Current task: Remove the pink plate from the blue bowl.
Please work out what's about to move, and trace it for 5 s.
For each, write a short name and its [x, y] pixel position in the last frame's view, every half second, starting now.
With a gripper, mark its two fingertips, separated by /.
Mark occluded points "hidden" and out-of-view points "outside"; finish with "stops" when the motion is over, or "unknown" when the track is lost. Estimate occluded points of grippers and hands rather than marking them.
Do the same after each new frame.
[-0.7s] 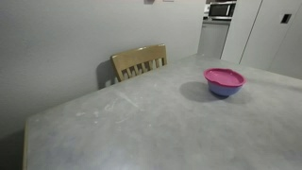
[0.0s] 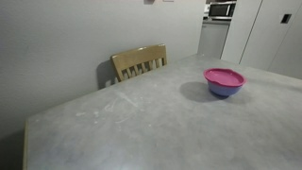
gripper: outside [275, 9]/[254, 10] [256, 40]/[237, 41] [254, 37]/[236, 36] [248, 45]/[237, 53] [229, 57]/[223, 67] [225, 68]/[220, 78] [221, 66]/[217, 77] [219, 68]/[216, 78] [220, 68]/[217, 78] [218, 73]/[215, 83]

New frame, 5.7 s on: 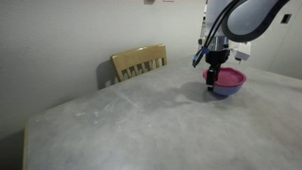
pink plate: [225, 77] [222, 77] [221, 76] [223, 75] [219, 72] [208, 74] [189, 82] [176, 89] [172, 95] [169, 98] [169, 98]
blue bowl: [225, 83] [224, 81] [227, 80] [232, 81] [235, 83] stops
gripper: [215, 80]/[211, 90] [214, 84]/[211, 89] [213, 86]/[213, 87] [213, 84]/[212, 85] [212, 79]/[210, 80] [194, 77]/[193, 78] [174, 84]/[173, 85] [172, 104]/[172, 106] [168, 107]/[168, 111] [169, 95]/[168, 106] [176, 78]/[175, 91]

